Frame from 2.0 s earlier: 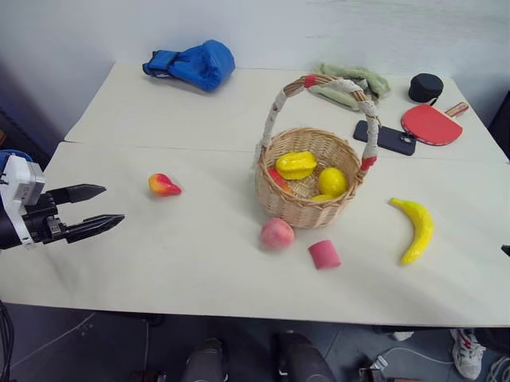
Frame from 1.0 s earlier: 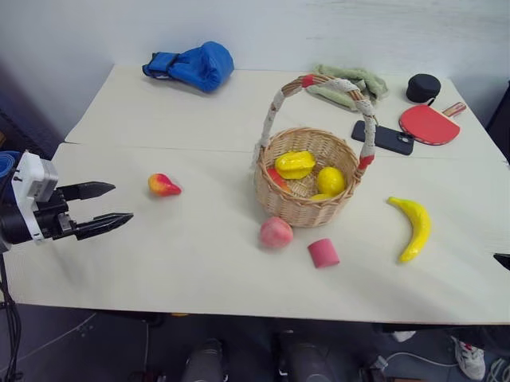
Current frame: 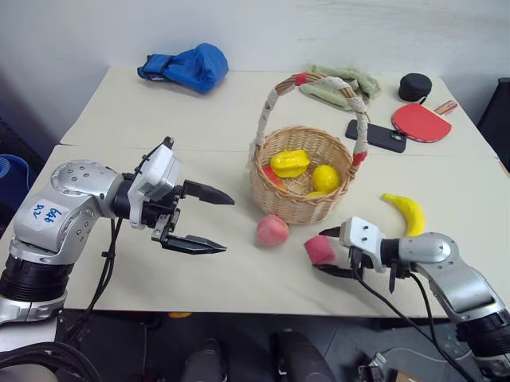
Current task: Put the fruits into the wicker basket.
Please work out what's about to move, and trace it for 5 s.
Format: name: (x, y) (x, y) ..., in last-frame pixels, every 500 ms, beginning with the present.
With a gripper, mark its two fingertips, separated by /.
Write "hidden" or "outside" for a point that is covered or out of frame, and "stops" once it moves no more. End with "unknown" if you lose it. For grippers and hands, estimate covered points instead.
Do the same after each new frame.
pink foam block: (320, 250) (368, 220) (461, 255) (466, 257) (468, 258) (469, 259) (469, 259) (469, 259) (469, 259) (469, 259) hidden
red and yellow pear: hidden hidden hidden hidden hidden (168, 181) (186, 179) (262, 159) (308, 173) (310, 185) (315, 185)
pink peach: (277, 233) (277, 233) (277, 233) (277, 233) (277, 233) (277, 233) (277, 233) (277, 233) (277, 233) (277, 233) (287, 230)
wicker basket: (309, 165) (309, 165) (309, 165) (309, 165) (309, 165) (309, 165) (309, 165) (309, 165) (309, 165) (309, 165) (324, 163)
left gripper: (235, 203)/(227, 249) (239, 197)/(234, 242) (250, 187)/(250, 231) (234, 183)/(235, 222) (206, 180)/(209, 210) (178, 176)/(184, 197) (193, 169)/(197, 191) (271, 139)/(275, 169) (309, 132)/(318, 167) (245, 195)/(245, 233) (287, 209)/(292, 242)
right gripper: (319, 233)/(312, 265) (371, 216)/(362, 230) (461, 249)/(447, 255) (441, 235)/(421, 249) (397, 213)/(380, 242) (354, 191)/(339, 234) (350, 184)/(334, 229) (362, 186)/(341, 225) (371, 183)/(346, 218) (350, 187)/(328, 224) (359, 206)/(336, 237)

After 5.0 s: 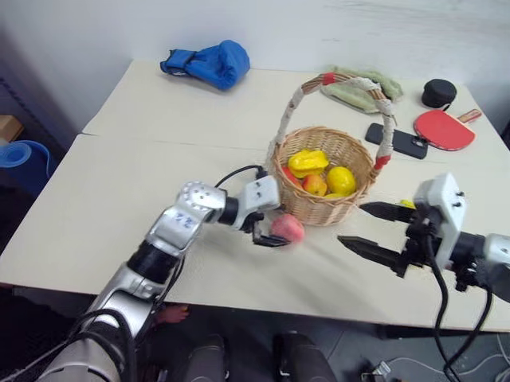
red and yellow pear: (315, 185) (319, 177) (323, 179) (317, 176) (308, 173) (308, 173) (308, 173) (308, 173) (301, 169) (298, 170) (302, 169)
pink peach: (287, 230) (299, 221) (296, 189) (316, 164) (324, 177) (324, 177) (324, 177) (324, 177) (312, 174) (307, 176) (312, 174)
yellow banana: (418, 226) (418, 226) hidden hidden (418, 226) (418, 226) (422, 224) (405, 223) (405, 176) (328, 155) (311, 146)
wicker basket: (324, 163) (330, 156) (334, 158) (329, 157) (322, 155) (322, 155) (322, 155) (322, 155) (313, 154) (310, 154) (315, 152)
left gripper: (287, 209)/(292, 242) (295, 213)/(298, 236) (290, 189)/(292, 209) (279, 146)/(286, 172) (242, 133)/(253, 169) (233, 183)/(235, 225) (242, 181)/(248, 222) (244, 174)/(249, 215) (239, 169)/(245, 209) (238, 162)/(245, 202) (237, 155)/(246, 195)
right gripper: (359, 206)/(336, 237) (363, 205)/(340, 240) (352, 205)/(330, 240) (383, 199)/(353, 225) (422, 196)/(382, 212) (472, 231)/(429, 232) (434, 232)/(399, 228) (414, 227)/(404, 227) (419, 178)/(406, 181) (346, 155)/(331, 161) (321, 139)/(302, 146)

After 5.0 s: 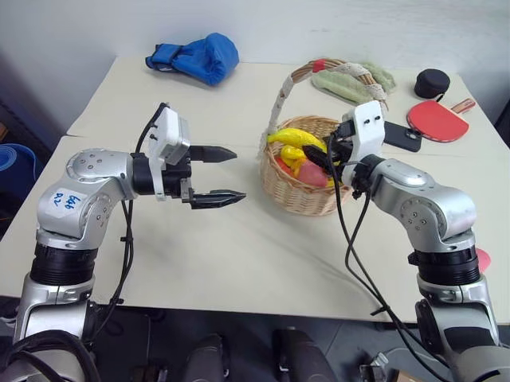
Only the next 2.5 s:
red and yellow pear: (302, 169) (299, 169) (301, 169) (303, 163) (414, 164) (419, 185)
pink peach: (312, 174) (309, 174) (311, 174) (312, 166) (428, 170) (430, 196)
yellow banana: (311, 146) (311, 152) (313, 153) (319, 150) (440, 156) (440, 180)
wicker basket: (315, 152) (312, 152) (314, 152) (319, 147) (437, 151) (441, 179)
left gripper: (237, 155)/(246, 195) (244, 140)/(254, 180) (248, 133)/(259, 175) (253, 131)/(264, 173) (263, 130)/(273, 171) (260, 134)/(267, 175)
right gripper: (321, 139)/(302, 146) (390, 132)/(354, 142) (385, 127)/(354, 141) (376, 135)/(360, 140) (506, 154)/(496, 157) (508, 197)/(496, 199)

